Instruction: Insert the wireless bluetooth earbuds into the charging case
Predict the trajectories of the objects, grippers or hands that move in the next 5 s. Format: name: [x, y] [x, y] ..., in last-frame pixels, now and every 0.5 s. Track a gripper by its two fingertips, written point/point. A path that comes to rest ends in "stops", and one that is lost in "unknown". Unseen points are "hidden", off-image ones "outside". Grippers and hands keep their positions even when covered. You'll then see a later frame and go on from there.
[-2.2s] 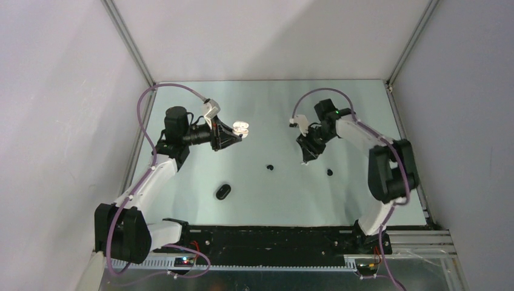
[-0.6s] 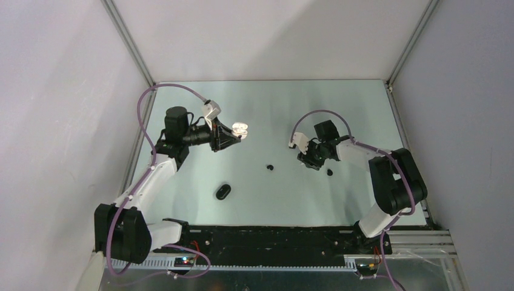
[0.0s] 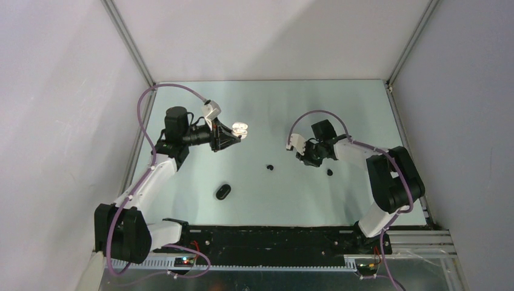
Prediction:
white charging case: [239, 129] [240, 130] [241, 130] [240, 129] [240, 128] [239, 128] [237, 128] [238, 127] [239, 125] [245, 125] [264, 127]
robot's left gripper: [239, 136]/[240, 139] [240, 136]/[242, 139] [240, 136]/[241, 139] [239, 135]/[240, 138] [239, 136]/[241, 138] [238, 135]/[240, 137] [236, 134]/[238, 137] [235, 133]/[237, 136] [235, 132]/[237, 135] [247, 132]/[249, 134] [267, 134]/[268, 136]
robot's right gripper: [305, 163]/[306, 161] [315, 170]/[315, 169] [321, 186]/[321, 186] [318, 184]/[315, 178] [318, 167]/[320, 162] [317, 181]/[321, 175] [316, 186]/[321, 181] [315, 184]/[319, 180] [316, 182]/[318, 179] [314, 149]/[315, 146] [309, 129]/[311, 126]

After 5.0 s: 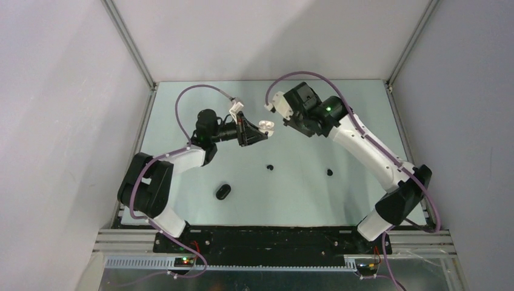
white charging case: [266, 127] [266, 126] [266, 125] hidden hidden hidden [222, 119] [221, 120] [220, 119] [219, 117] [219, 115]
robot's left gripper: [267, 134]/[268, 136] [267, 134]/[268, 136] [268, 129]/[269, 131] [269, 129]/[269, 130] [267, 126]/[268, 128] [251, 132]/[253, 133] [223, 127]/[226, 128] [221, 127]/[224, 128] [221, 123]/[224, 125] stops
robot's right gripper: [307, 127]/[308, 124] [281, 119]/[283, 116] [279, 122]/[280, 119] [277, 118]/[278, 115] [277, 117]/[278, 114] [307, 143]/[308, 140] [313, 175]/[313, 172] [312, 176]/[312, 173] [302, 166]/[304, 159] [319, 162]/[327, 154] [314, 177]/[320, 169]

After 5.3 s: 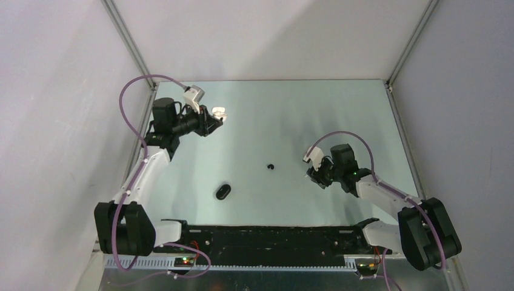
white charging case: [218, 113] [218, 116] [218, 119] [217, 121] [217, 122] stops
white earbud: [308, 176] hidden hidden hidden hidden hidden [293, 164] [293, 163] hidden [292, 165] [292, 165]
robot's left gripper: [219, 120]/[222, 122] [219, 121]/[222, 123] [219, 125]/[222, 127] [219, 127]/[222, 129] [218, 129]/[221, 130] stops
robot's right gripper: [311, 179]/[316, 171] [311, 181]/[314, 175] [308, 174]/[310, 170] [308, 171]/[308, 169] [300, 169]/[300, 166] [296, 165]/[295, 156] [301, 168]/[305, 162] [300, 166]/[303, 161] [296, 166]/[298, 162] stops

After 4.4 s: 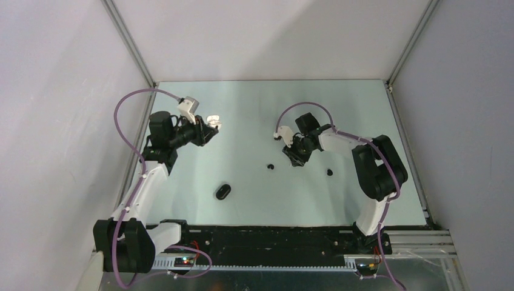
white charging case: [213, 122] [214, 124] [214, 124] [214, 123] [229, 119] [245, 113] [254, 109] [256, 112] stops
white earbud: [292, 165] [292, 165] hidden hidden hidden hidden [270, 110] [268, 111] [266, 112] [265, 112] [262, 111]
robot's left gripper: [214, 128]/[217, 130] [214, 130]/[217, 131] [214, 130]/[217, 131] [215, 130]/[218, 131] [246, 132]/[248, 134] [254, 123]/[257, 126] [255, 114]/[258, 117] [260, 118]/[263, 122] stops
robot's right gripper: [294, 165]/[296, 160] [295, 164]/[297, 159] [293, 163]/[295, 158] [297, 158]/[298, 156] [298, 120]/[299, 118] [277, 110]/[278, 108] [269, 112]/[270, 110] [269, 111]/[269, 109] stops

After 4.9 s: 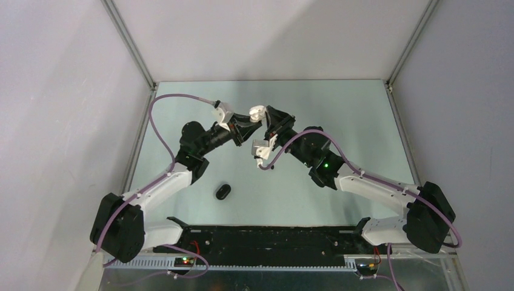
white charging case: [257, 113] [257, 112] [257, 111] [255, 115] [253, 121] [253, 125] [253, 126] [253, 126] [252, 124] [242, 126] [228, 128]
white earbud: [262, 111] [261, 110] [260, 111] [257, 116] [254, 122] [254, 127] [254, 128] [255, 134] [262, 166] [266, 174] [268, 174]
robot's left gripper: [259, 119]/[261, 122] [259, 117]/[261, 121] [259, 116]/[261, 120] [260, 118]/[263, 122] [254, 122]/[256, 126] [253, 129]/[255, 133] [254, 131]/[255, 135] [254, 130]/[255, 134] [253, 130]/[255, 134] [237, 126]/[239, 129] [229, 133]/[232, 135]
robot's right gripper: [266, 110]/[266, 108] [265, 109]/[265, 107] [263, 114]/[263, 109] [266, 128]/[266, 110] [276, 106]/[283, 79] [273, 133]/[276, 117] [263, 134]/[266, 121] [261, 132]/[264, 120] [259, 132]/[263, 120] [282, 151]/[285, 139] [281, 169]/[281, 164]

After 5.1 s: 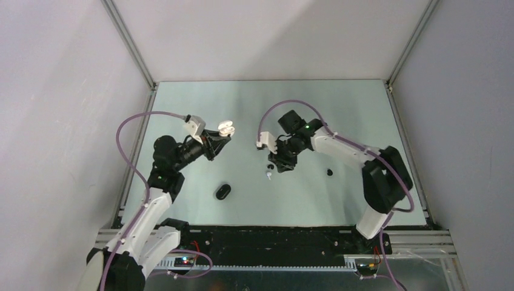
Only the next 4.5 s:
white charging case: [226, 129] [210, 129] [202, 130] [202, 130] [201, 131] [207, 131] [220, 130] [242, 131] [249, 141] [250, 146]
white earbud: [268, 174] [268, 174] [268, 174] [268, 174] [269, 174] [269, 167] [268, 150] [271, 134] [265, 144] [260, 154]
robot's left gripper: [227, 134]/[230, 136] [210, 136]/[213, 137] [204, 136]/[208, 137] [203, 136]/[207, 137] [202, 137]/[206, 138] [202, 138]/[206, 139] [214, 137]/[218, 138] [245, 133]/[246, 136] [250, 147]/[248, 151] [252, 150]/[250, 155]
robot's right gripper: [278, 171]/[279, 166] [258, 165]/[262, 161] [265, 167]/[270, 165] [265, 171]/[272, 169] [265, 173]/[272, 171] [267, 175]/[272, 174] [265, 163]/[268, 163] [275, 126]/[275, 122] [262, 146]/[260, 142] [259, 157]/[257, 154]

